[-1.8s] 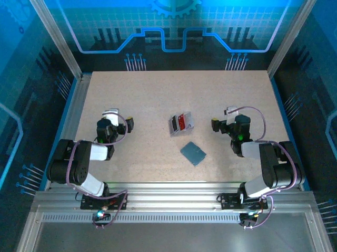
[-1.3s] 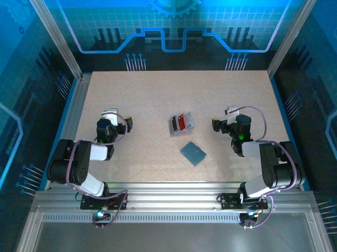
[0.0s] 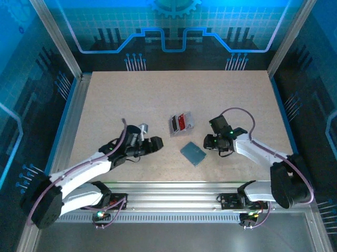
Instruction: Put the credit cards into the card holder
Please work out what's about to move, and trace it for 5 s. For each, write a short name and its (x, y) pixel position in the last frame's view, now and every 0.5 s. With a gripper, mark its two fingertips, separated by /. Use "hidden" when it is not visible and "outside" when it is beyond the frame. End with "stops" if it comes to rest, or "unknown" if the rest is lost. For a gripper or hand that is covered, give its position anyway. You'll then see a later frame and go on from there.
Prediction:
teal card holder wallet: (193, 154) (190, 155) (184, 157) (184, 157) (183, 157) (183, 154) hidden (167, 151) hidden hidden (166, 152)
robot's left gripper: (153, 146)/(162, 143) (171, 152)/(178, 150) (169, 150)/(174, 149) (170, 156)/(175, 155) (172, 156)/(176, 155) (172, 156)/(177, 155) (147, 146)/(153, 143) (132, 147)/(137, 142) (142, 140)/(149, 135) (160, 133)/(167, 131) (162, 143)/(168, 141)
robot's right gripper: (207, 144)/(214, 145) (197, 153)/(203, 154) (191, 154)/(200, 155) (187, 155)/(197, 156) (184, 156)/(191, 157) (188, 154)/(189, 154) (178, 147)/(178, 146) (166, 151)/(168, 148) (168, 158)/(171, 155) (169, 170)/(170, 170) (174, 162)/(174, 162)

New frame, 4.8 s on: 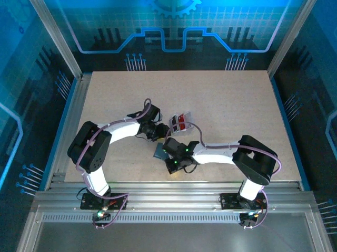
robot's left gripper: (163, 138)/(169, 136) (161, 147)/(167, 146) (162, 155)/(167, 154) (160, 143)/(164, 142) (161, 145)/(164, 144) stops
robot's right gripper: (171, 167)/(171, 167) (179, 155)/(179, 155) (185, 147)/(190, 146) (175, 148)/(180, 146) (169, 149)/(176, 147) (168, 151)/(174, 148) (171, 148)/(172, 148) (179, 146)/(179, 146) (194, 150)/(197, 149) (169, 147)/(172, 146) (173, 150)/(178, 150)

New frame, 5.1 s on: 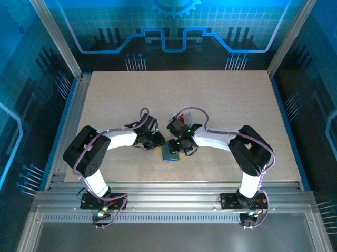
teal card holder wallet: (170, 151) (170, 151) (170, 151) (170, 150) (173, 150) (190, 152) (188, 152) (184, 152) stops
robot's left gripper: (161, 146)/(164, 145) (162, 146)/(164, 145) (162, 146)/(164, 145) (162, 146)/(164, 145) (162, 146)/(164, 145) (163, 146)/(167, 144) (159, 152)/(163, 150) (150, 155)/(155, 153) (149, 155)/(155, 152) (155, 149)/(158, 148) (168, 144)/(168, 144)
robot's right gripper: (173, 151)/(178, 150) (173, 151)/(177, 150) (172, 150)/(176, 149) (170, 145)/(173, 145) (173, 145)/(173, 145) (191, 146)/(191, 146) (182, 148)/(182, 148) (168, 158)/(174, 154) (169, 152)/(177, 149) (170, 155)/(177, 153) (174, 155)/(175, 155)

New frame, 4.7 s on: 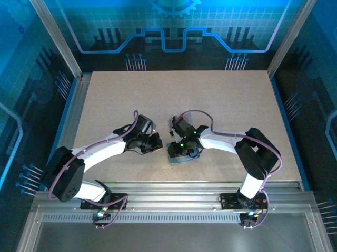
teal card holder wallet: (183, 151) (183, 152) (183, 152) (183, 152) (183, 152) (183, 152) (184, 152) (185, 151) (185, 152) (179, 153) (177, 154)
robot's left gripper: (162, 147)/(162, 147) (170, 147)/(170, 147) (171, 149)/(171, 149) (171, 150)/(171, 149) (167, 146)/(168, 145) (170, 147)/(171, 147) (165, 146)/(166, 145) (161, 149)/(163, 148) (162, 146)/(164, 146) (167, 146)/(168, 145) (168, 149)/(169, 149)
robot's right gripper: (171, 155)/(176, 154) (174, 155)/(175, 155) (173, 152)/(176, 151) (181, 149)/(182, 149) (179, 154)/(183, 154) (175, 155)/(181, 154) (173, 155)/(179, 154) (179, 148)/(185, 147) (183, 155)/(184, 154) (174, 158)/(181, 155) (172, 158)/(180, 155)

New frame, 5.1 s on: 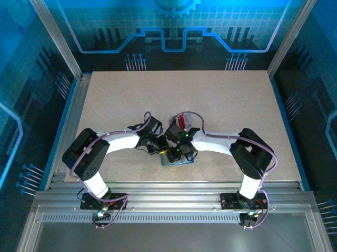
robot's left gripper: (167, 150)/(168, 150) (166, 152)/(167, 152) (165, 153)/(166, 153) (165, 153)/(167, 152) (165, 153)/(166, 153) (165, 153)/(166, 153) (164, 150)/(166, 149) (177, 119)/(177, 119) (189, 117)/(189, 116) (187, 120)/(187, 120) (187, 120)/(187, 120)
robot's right gripper: (172, 158)/(180, 155) (179, 137)/(191, 133) (187, 121)/(199, 117) (191, 120)/(198, 118) (192, 120)/(196, 118) (194, 117)/(196, 116) (190, 117)/(196, 116) (201, 114)/(203, 114) (194, 117)/(198, 117) (191, 118)/(194, 119) (191, 118)/(193, 119)

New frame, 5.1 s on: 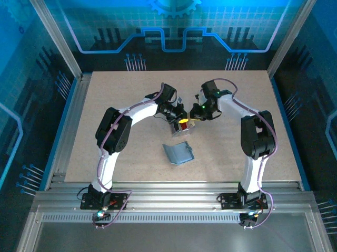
robot's left gripper: (187, 121)/(187, 121) (187, 121)/(187, 121) (186, 120)/(187, 120) (186, 121)/(186, 120) (185, 120)/(185, 120) (184, 120)/(184, 120) (183, 120)/(184, 120) (183, 120)/(183, 120) (183, 120)/(183, 120) (183, 120)/(183, 120) (180, 118)/(180, 118)
robot's right gripper: (191, 118)/(193, 119) (190, 119)/(193, 119) (187, 118)/(189, 118) (187, 118)/(190, 119) (185, 118)/(189, 119) (184, 118)/(188, 119) (182, 117)/(186, 119) stops

